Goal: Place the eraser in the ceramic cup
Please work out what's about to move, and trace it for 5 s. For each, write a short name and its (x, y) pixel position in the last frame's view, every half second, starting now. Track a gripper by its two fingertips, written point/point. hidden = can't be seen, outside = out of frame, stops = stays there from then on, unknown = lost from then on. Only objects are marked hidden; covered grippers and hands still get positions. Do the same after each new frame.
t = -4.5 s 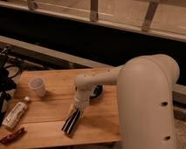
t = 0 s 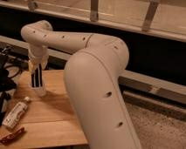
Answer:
black striped eraser: (37, 75) (33, 66) (33, 70) (31, 73) (31, 75) (34, 74) (35, 73) (33, 74) (33, 75) (34, 75) (35, 76)
robot's right gripper: (38, 71)/(40, 70) (32, 62)/(33, 62) (31, 66)/(32, 65) (30, 69)/(32, 68) (30, 72)/(31, 71) (35, 69)/(36, 68) (36, 69)/(37, 68) (31, 70)/(34, 68) (27, 73)/(37, 66) (27, 73)/(37, 67) (24, 75)/(39, 65)

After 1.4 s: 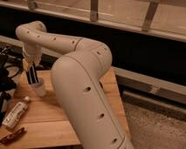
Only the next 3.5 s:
black striped eraser: (31, 72) (31, 76) (34, 74) (36, 73) (32, 74) (33, 74) (34, 75) (35, 76)
robot's right gripper: (31, 69)/(32, 68) (31, 72)/(32, 71) (32, 70)/(34, 69) (37, 69)/(38, 68) (31, 69)/(33, 68) (29, 72)/(38, 67) (27, 73)/(38, 67) (24, 75)/(39, 65)

